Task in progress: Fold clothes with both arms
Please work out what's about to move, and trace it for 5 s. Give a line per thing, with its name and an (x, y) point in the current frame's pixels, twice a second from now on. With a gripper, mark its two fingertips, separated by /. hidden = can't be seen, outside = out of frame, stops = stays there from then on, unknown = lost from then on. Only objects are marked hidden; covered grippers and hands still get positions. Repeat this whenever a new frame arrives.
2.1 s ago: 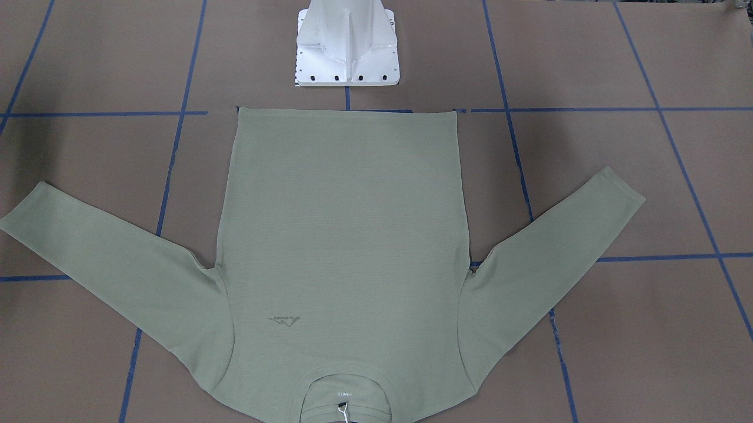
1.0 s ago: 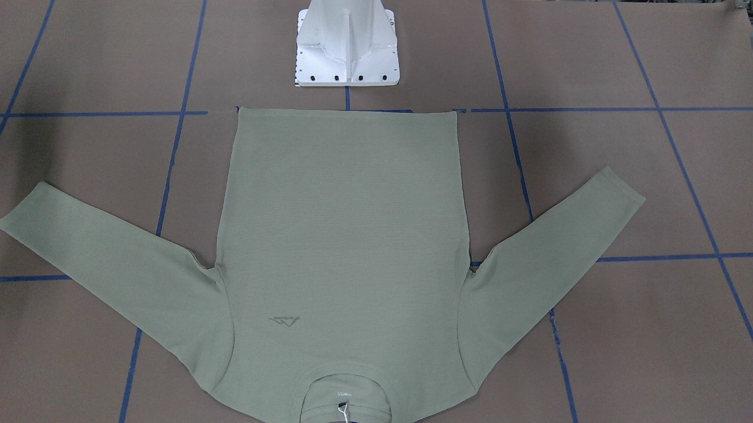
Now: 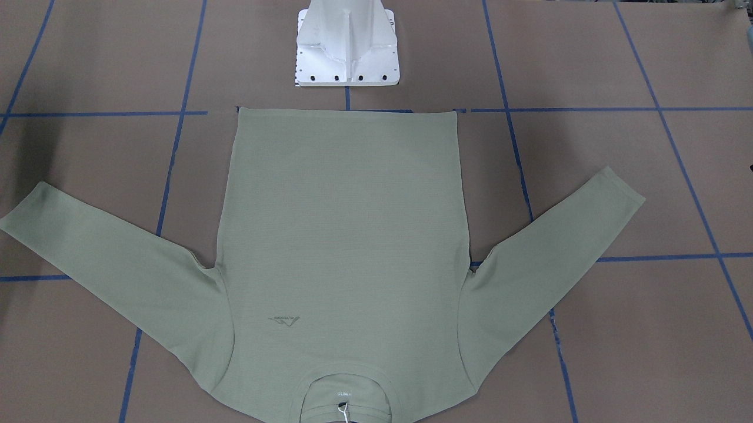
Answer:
green long-sleeved shirt: (339, 271) (339, 271) (339, 271) (339, 271) (339, 271) (339, 271) (345, 272) (357, 274) (369, 274) (375, 273) (375, 273)
robot's left gripper: outside outside/(752, 176) outside outside outside outside outside/(752, 176) outside/(752, 173) outside/(752, 173) outside/(749, 172) outside/(716, 172)
robot's right gripper: outside (8, 222)/outside (12, 225)/outside (14, 229)/outside (20, 229)/outside (11, 228)/(5, 228) (19, 225)/(18, 225) (113, 223)/(112, 223) (327, 231)/(326, 231) (441, 232)/(439, 232) (477, 243)/(445, 237)

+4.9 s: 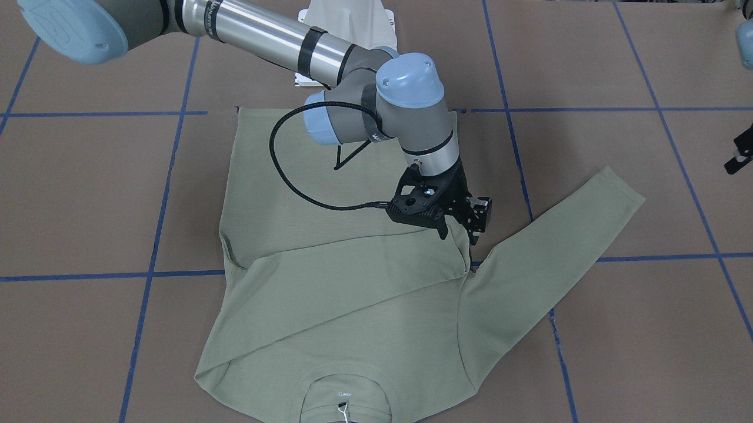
robot's left gripper: outside/(727, 172) (688, 196)/(649, 187) (667, 210)/(635, 206) (666, 209)/(638, 207) (657, 205)/(630, 203) (652, 202)/(632, 200) (644, 202)/(637, 201) (639, 201)/(639, 201) (627, 191)/(627, 191) (644, 197)/(634, 196) (642, 198)/(629, 197)
robot's right gripper: (474, 243)/(446, 238) (432, 248)/(390, 239) (278, 258)/(246, 243) (229, 256)/(200, 239) (228, 255)/(199, 239) stops

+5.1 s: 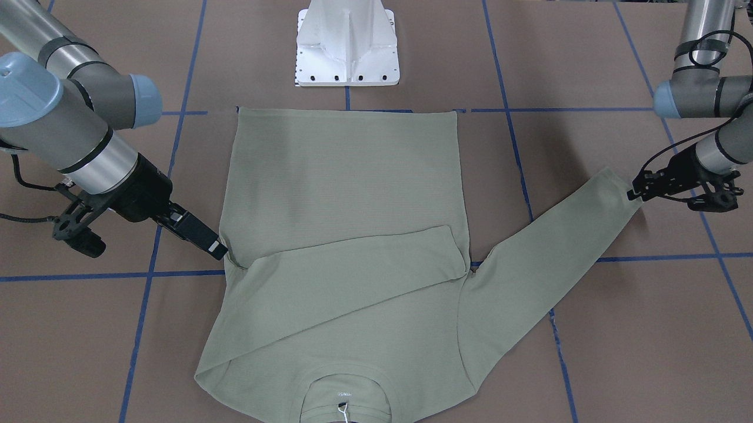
green long-sleeved shirt: (375, 273) (375, 273) (375, 273) (375, 273) (375, 273) (374, 273) (366, 274) (356, 276) (350, 275) stops
robot's left gripper: (642, 198)/(628, 197) (646, 201)/(629, 200) (647, 200)/(629, 199) (646, 200)/(628, 199) (642, 200)/(627, 199) (619, 191)/(619, 191) (567, 189)/(566, 189) (440, 210)/(439, 210) (300, 239)/(299, 239) (245, 257)/(244, 257) (231, 247)/(209, 245)
robot's right gripper: (223, 255)/(194, 238) (223, 255)/(194, 238) (223, 255)/(194, 238) (221, 255)/(193, 238) (221, 254)/(193, 237) (218, 254)/(190, 237) (187, 246)/(160, 231) (114, 247)/(83, 236) (93, 245)/(60, 235) (83, 240)/(52, 230) (85, 236)/(54, 225)

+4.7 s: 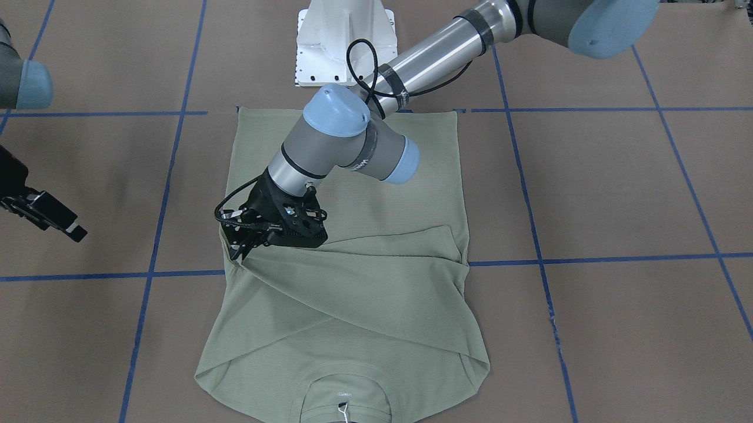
robot's left gripper: (238, 256)/(235, 256) (237, 238)/(202, 234) (306, 207)/(269, 199) (367, 177)/(335, 166) (371, 172)/(340, 159) (372, 173)/(341, 160) (373, 173)/(341, 160) (375, 170)/(344, 157) (396, 160)/(366, 152) (427, 123)/(398, 124) (475, 115)/(448, 122)
robot's right gripper: (82, 238)/(51, 228) (100, 229)/(70, 219) (201, 173)/(173, 164) (257, 117)/(230, 107) (259, 109)/(236, 96) (255, 116)/(234, 104) (252, 120)/(235, 109) (242, 117)/(242, 117) (243, 113)/(243, 113) (246, 108)/(246, 108) (248, 106)/(248, 106)

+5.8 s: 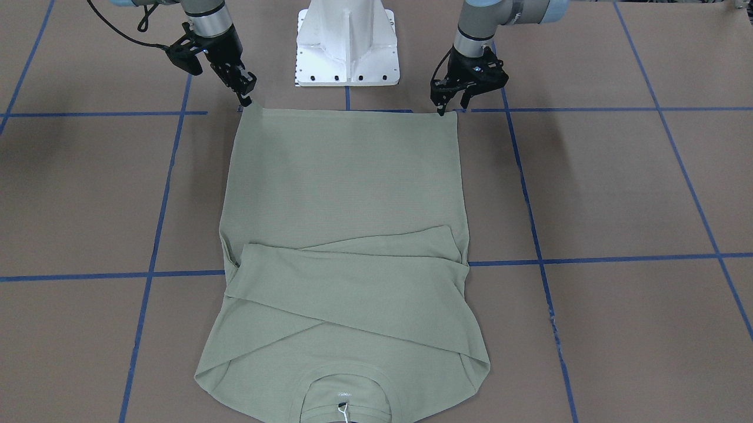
green long-sleeved shirt: (345, 274) (345, 274) (345, 274) (343, 265) (340, 250) (337, 236) (338, 256) (339, 277) (340, 291) stops
robot's left gripper: (463, 108)/(440, 115) (460, 110)/(440, 116) (457, 113)/(444, 117) (446, 107)/(446, 107) (433, 74)/(433, 74) (425, 50)/(425, 50) (427, 114)/(427, 114) (470, 205)/(470, 205) (476, 265)/(476, 265) (482, 293)/(482, 293) (483, 302)/(483, 302)
robot's right gripper: (248, 107)/(247, 106) (247, 107)/(247, 107) (247, 107)/(246, 107) (246, 107)/(246, 107) (234, 79)/(234, 79) (224, 67)/(224, 67) (208, 153)/(208, 153) (185, 255)/(185, 255) (193, 320)/(192, 320) (191, 345)/(190, 345) (187, 350)/(187, 350)

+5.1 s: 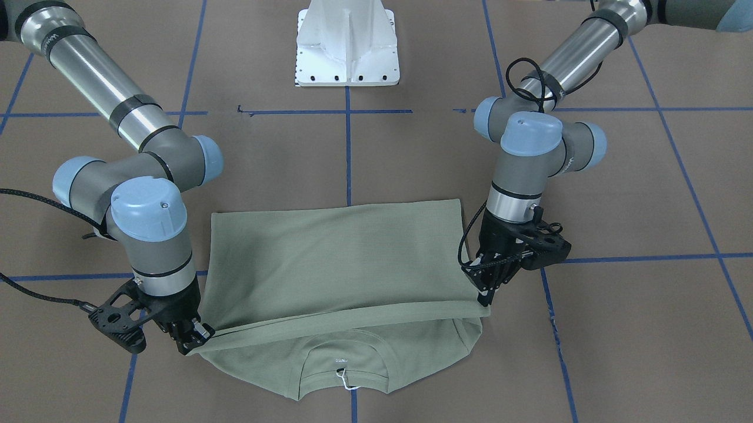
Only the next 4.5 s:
green long-sleeved shirt: (341, 295) (341, 295) (341, 295) (341, 295) (341, 295) (341, 295) (335, 279) (322, 249) (307, 213) (292, 175)
robot's left gripper: (483, 303)/(483, 303) (486, 310)/(484, 310) (499, 314)/(484, 319) (494, 311)/(478, 315) (496, 310)/(479, 314) (495, 310)/(479, 314) (493, 310)/(477, 314) (466, 278)/(448, 280) (445, 193)/(416, 189) (427, 159)/(397, 157)
robot's right gripper: (187, 350)/(187, 350) (192, 353)/(187, 350) (200, 308)/(184, 299) (229, 248)/(211, 234) (227, 235)/(209, 220) (230, 228)/(212, 213) (220, 217)/(217, 215) (239, 144)/(238, 144) (248, 63)/(247, 63) (250, 36)/(240, 31)

